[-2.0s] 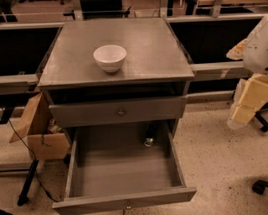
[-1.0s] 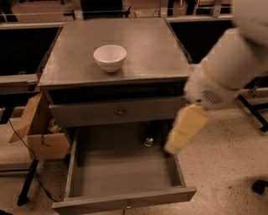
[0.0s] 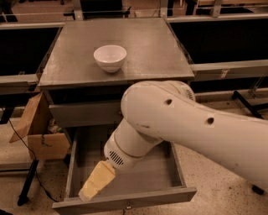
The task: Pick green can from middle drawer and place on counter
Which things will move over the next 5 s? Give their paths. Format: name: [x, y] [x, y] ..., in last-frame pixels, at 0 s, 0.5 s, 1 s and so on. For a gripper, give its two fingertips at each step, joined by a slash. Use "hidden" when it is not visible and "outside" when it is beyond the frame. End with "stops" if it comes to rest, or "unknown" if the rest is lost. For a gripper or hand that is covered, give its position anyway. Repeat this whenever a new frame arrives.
robot gripper with yellow fingers: [84, 197]/[125, 134] [98, 185]/[135, 133] [111, 173]/[145, 132] [122, 162]/[153, 131] [124, 153]/[156, 129] [125, 153]/[157, 130] [126, 150]/[160, 132] [128, 147]/[163, 132] [129, 144]/[165, 133] [130, 142]/[166, 134] [129, 139]/[166, 134]

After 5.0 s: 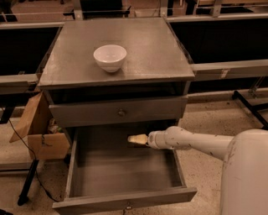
green can: [151, 134] [151, 134] [151, 134] [151, 134] [151, 134] [149, 134] [145, 134] [145, 134] [145, 134] [149, 138] [152, 143]
robot gripper with yellow fingers: [129, 139]/[166, 134] [130, 138]/[166, 134] [130, 136]/[165, 132] [130, 137]/[164, 132] [130, 136]/[163, 132] [133, 137]/[160, 133] [139, 138]/[152, 136] [139, 138]/[152, 136] [139, 138]/[152, 136] [142, 142]/[156, 140] [144, 149]/[160, 145]

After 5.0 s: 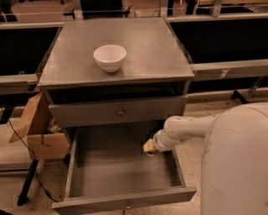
green can: [152, 143] [155, 150] [158, 144] [159, 101] [149, 70] [142, 50] [149, 39] [153, 40] [156, 47] [159, 48] [161, 49]
robot gripper with yellow fingers: [144, 149]/[160, 145] [149, 159]/[164, 152] [152, 156]/[168, 147] [152, 114]/[170, 103] [142, 82]/[162, 72] [134, 59]/[156, 51] [141, 44]/[160, 40] [144, 43]/[163, 40] [148, 50]/[165, 48] [150, 51]/[167, 49] [152, 52]/[170, 50]

